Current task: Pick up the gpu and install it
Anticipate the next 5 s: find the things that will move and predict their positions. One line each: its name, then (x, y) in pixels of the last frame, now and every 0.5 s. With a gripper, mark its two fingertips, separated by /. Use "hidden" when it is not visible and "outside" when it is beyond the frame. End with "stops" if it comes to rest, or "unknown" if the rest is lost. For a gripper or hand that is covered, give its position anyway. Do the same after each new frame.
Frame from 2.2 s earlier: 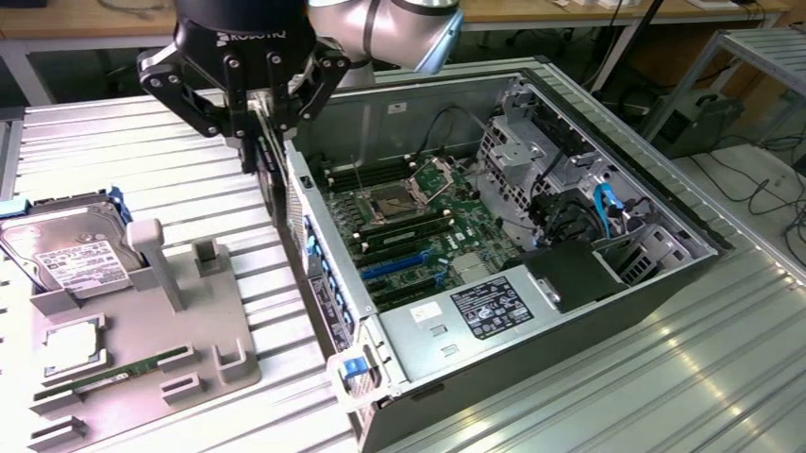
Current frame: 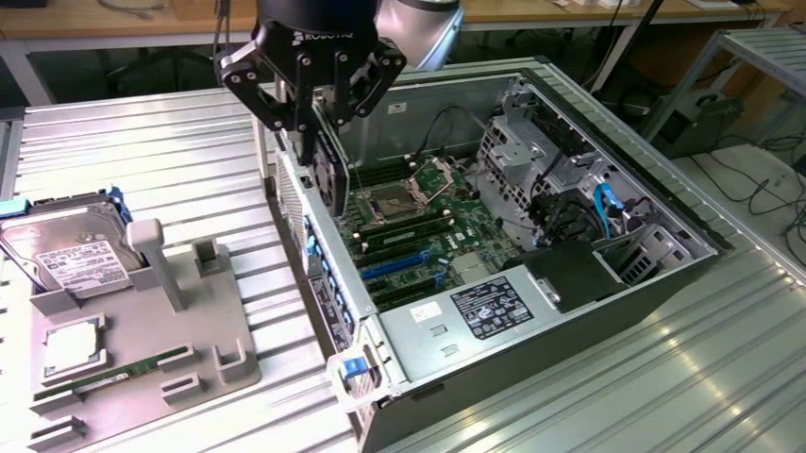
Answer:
graphics card with black fan: (325, 154) (336, 152) (353, 149) (370, 146) (388, 143) (406, 140) (424, 138) (442, 135) (458, 133) (472, 130) (481, 128)
gripper: (327, 154)/(307, 158) (338, 153)/(319, 156) (353, 151)/(334, 155) (369, 149)/(351, 153) (387, 147)/(370, 150) (404, 145)/(387, 148) (425, 142)/(409, 145) (441, 140)/(425, 143) (454, 139)/(439, 142) (469, 137)/(455, 140) (481, 136)/(467, 139)

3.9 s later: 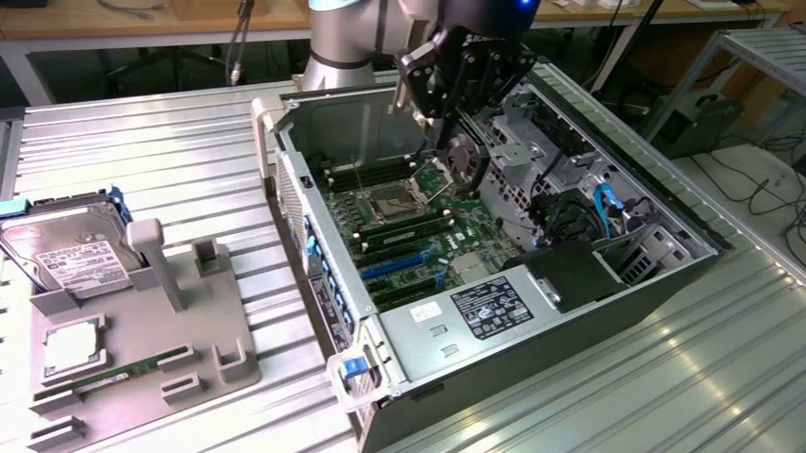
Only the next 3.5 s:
graphics card with black fan: (455, 133) (469, 131) (480, 129) (487, 127) stops
gripper: (451, 139)/(436, 142) (467, 137)/(452, 140) (479, 136)/(465, 139) (487, 136)/(473, 139) stops

